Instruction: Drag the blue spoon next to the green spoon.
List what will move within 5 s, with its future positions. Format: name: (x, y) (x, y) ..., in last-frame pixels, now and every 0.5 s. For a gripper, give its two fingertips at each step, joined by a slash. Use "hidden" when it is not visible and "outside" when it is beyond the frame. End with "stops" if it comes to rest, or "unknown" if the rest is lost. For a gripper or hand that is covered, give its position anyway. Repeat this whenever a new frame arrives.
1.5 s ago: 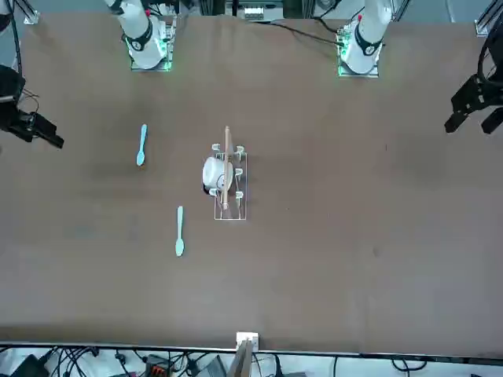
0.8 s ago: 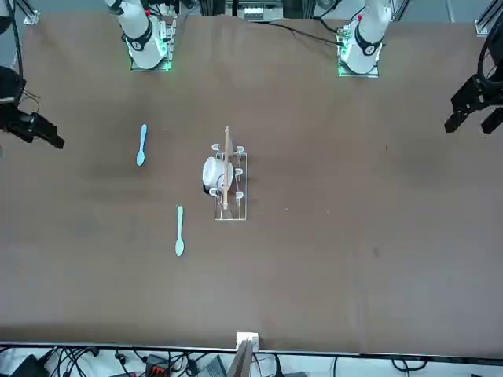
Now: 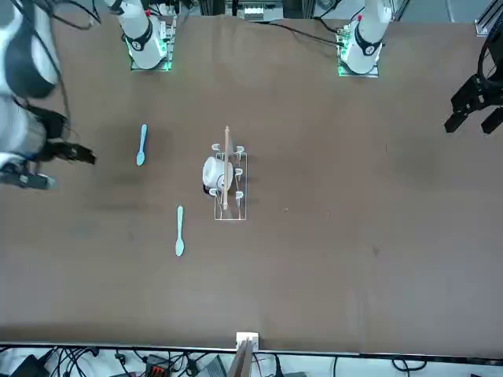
blue spoon: (141, 146) (141, 146) (141, 146) (141, 146) (141, 146) (141, 146) (142, 146) (143, 146) (144, 146) (144, 147) (142, 159)
left gripper: (93, 153)/(95, 163) (120, 154)/(121, 163) (148, 154)/(148, 163) (150, 145)/(150, 153) (153, 137)/(152, 146) (154, 137)/(153, 146) (154, 138)/(153, 145) (152, 139)/(151, 146) (150, 140)/(148, 146) (148, 141)/(146, 146) (146, 154)/(145, 158)

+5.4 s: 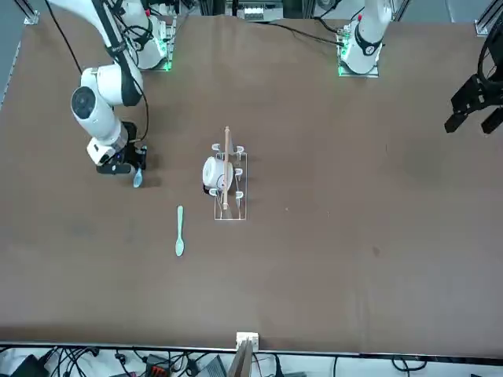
blue spoon: (140, 168) (135, 190) (135, 216) (142, 236) (151, 235) (160, 234) stops
left gripper: (145, 163)/(144, 167) (141, 184)/(139, 189) (141, 210)/(140, 216) (148, 229)/(146, 235) (157, 229)/(156, 234) (167, 229)/(165, 234) (167, 231)/(166, 237) (160, 238)/(158, 246) (137, 224)/(134, 233) (103, 185)/(100, 193) (70, 146)/(67, 153)

